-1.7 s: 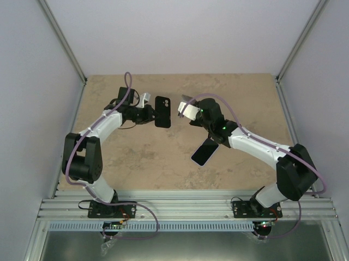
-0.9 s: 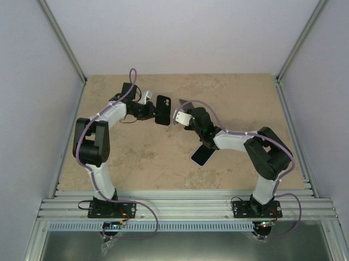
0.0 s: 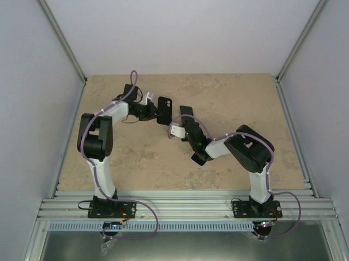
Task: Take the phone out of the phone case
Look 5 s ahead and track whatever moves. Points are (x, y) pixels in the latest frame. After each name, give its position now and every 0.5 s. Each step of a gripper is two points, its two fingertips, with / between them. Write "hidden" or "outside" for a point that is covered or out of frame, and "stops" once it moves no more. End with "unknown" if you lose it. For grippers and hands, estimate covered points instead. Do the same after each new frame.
black phone case: (165, 111) (164, 112) (164, 116) (166, 118) (170, 122) stops
robot's left gripper: (161, 115)/(162, 115) (161, 115)/(162, 115) (161, 117)/(161, 117) (162, 122)/(163, 122) (166, 126)/(168, 125) (159, 122)/(168, 119) (146, 107)/(163, 106) (162, 110)/(179, 116) (186, 136)/(200, 148) (192, 145)/(207, 155) (191, 148)/(207, 158)
robot's right gripper: (183, 123)/(184, 120) (180, 131)/(183, 120) (176, 130)/(182, 114) (194, 119)/(207, 103) (200, 116)/(214, 102) (201, 117)/(214, 103) (210, 110)/(226, 97) (226, 107)/(244, 96) (238, 107)/(257, 101) stops

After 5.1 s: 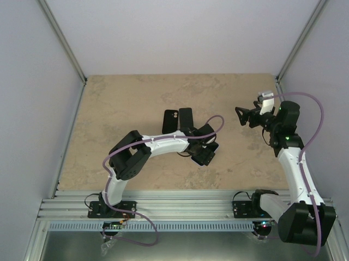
lavender phone case: (205, 152) (205, 152) (204, 150) (193, 138) (190, 119) (191, 106) (194, 105) (196, 105) (198, 103) (199, 100) (203, 101)
black phone with pink edge: (205, 152) (205, 152) (204, 150) (193, 138) (190, 119) (191, 106) (194, 105) (196, 105) (198, 103) (199, 100) (203, 101)
robot's left gripper: (194, 150)/(210, 161) (196, 150)/(211, 161) (198, 147)/(211, 156) (184, 133)/(198, 140) (181, 112)/(197, 119) (180, 102)/(197, 109) (183, 100)/(200, 106) (185, 101)/(202, 108) (185, 99)/(205, 109) (174, 101)/(185, 113) (177, 118)/(180, 130)
robot's right gripper: (236, 108)/(254, 103) (236, 108)/(254, 103) (236, 108)/(254, 103) (233, 104)/(249, 101) (217, 96)/(228, 94) (205, 95)/(211, 95) (196, 98)/(201, 100) (196, 100)/(197, 100) (200, 98)/(200, 98) (204, 96)/(204, 95) (208, 97)/(207, 96)

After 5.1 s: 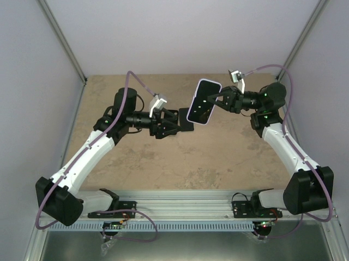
lavender phone case: (204, 102) (203, 102) (202, 103) (202, 103) (202, 102) (202, 102) (200, 103) (196, 107) (193, 108) (191, 111) (188, 115)
black phone with pink edge: (204, 102) (203, 102) (202, 103) (202, 103) (202, 102) (202, 102) (200, 103) (196, 107) (193, 108) (191, 111) (188, 115)
robot's left gripper: (177, 118)/(181, 129) (181, 116)/(184, 125) (184, 117)/(186, 125) (183, 116)/(185, 122) (183, 115)/(185, 121) (183, 115)/(185, 120) (182, 116)/(184, 120) (182, 117)/(184, 121) (180, 118)/(182, 122) (180, 118)/(182, 122) (182, 112)/(183, 117)
robot's right gripper: (208, 98)/(208, 97) (206, 99)/(206, 98) (205, 99)/(205, 98) (206, 98)/(205, 97) (206, 99)/(206, 98) (206, 99)/(206, 98) (204, 101)/(203, 100) (199, 104)/(198, 103) (195, 106)/(195, 105) (193, 108)/(193, 107) (189, 115)/(189, 114)

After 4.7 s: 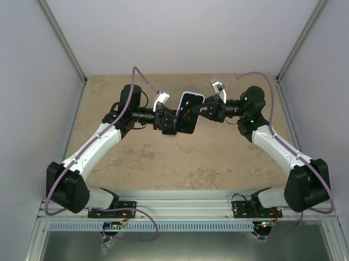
lavender phone case: (189, 113) (187, 116) (186, 119) (185, 119) (183, 116) (181, 113) stops
black phone with pink edge: (189, 113) (187, 117) (186, 120) (186, 120) (184, 116) (181, 112) stops
robot's left gripper: (181, 117)/(183, 121) (183, 112)/(183, 117) (182, 118)/(182, 120) (182, 120)/(182, 121) (181, 117)/(181, 117) (177, 113)/(177, 113) stops
robot's right gripper: (192, 110)/(191, 109) (189, 115)/(189, 114) (188, 117)/(188, 116) (188, 116)/(188, 115) (196, 108)/(195, 104) (197, 105)/(202, 93) (187, 117)/(193, 99) (184, 129)/(187, 113) (180, 127)/(183, 114) (179, 125)/(181, 116) (181, 118)/(181, 116)

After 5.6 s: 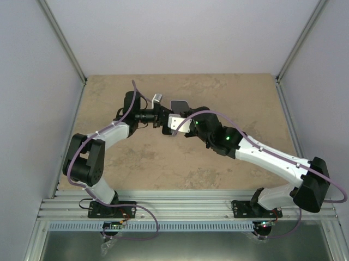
lavender phone case: (179, 116) (175, 115) (169, 112) (166, 110) (165, 109) (165, 109) (165, 109) (165, 109) (165, 109) (165, 109) (161, 110)
black phone with pink edge: (181, 110) (184, 107) (199, 110) (206, 116) (205, 117) (208, 120) (206, 123) (205, 123) (204, 121) stops
robot's left gripper: (177, 116)/(177, 115) (173, 116)/(174, 115) (167, 113)/(167, 113) (163, 111)/(164, 110) (163, 111)/(163, 110) stops
robot's right gripper: (181, 114)/(181, 112) (184, 107)/(184, 106) (199, 111)/(200, 110) (205, 119)/(206, 118) (204, 122)/(204, 121) (206, 124)/(206, 123) (207, 132)/(207, 128) (205, 135)/(205, 131) (203, 132)/(203, 126) (202, 132)/(203, 120) (202, 134)/(202, 120)

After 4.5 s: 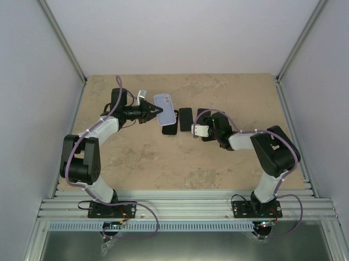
lavender phone case: (165, 109) (161, 110) (154, 115) (152, 125) (153, 121) stops
robot's left gripper: (162, 111)/(162, 111) (158, 112)/(159, 111) (151, 116)/(152, 116) (150, 125)/(150, 125) (150, 122)/(151, 122) (152, 121)/(152, 121) (148, 121)/(153, 120) (139, 118)/(153, 117) (129, 93)/(146, 93) (112, 93)/(130, 92) (96, 109)/(114, 104)
robot's right gripper: (201, 132)/(202, 119) (203, 135)/(203, 120) (203, 131)/(206, 112) (202, 127)/(210, 108) (203, 129)/(213, 110) (204, 129)/(214, 111) (204, 129)/(214, 111) (204, 129)/(215, 110) (215, 109)/(231, 92) (243, 98)/(263, 89) (248, 112)/(265, 107)

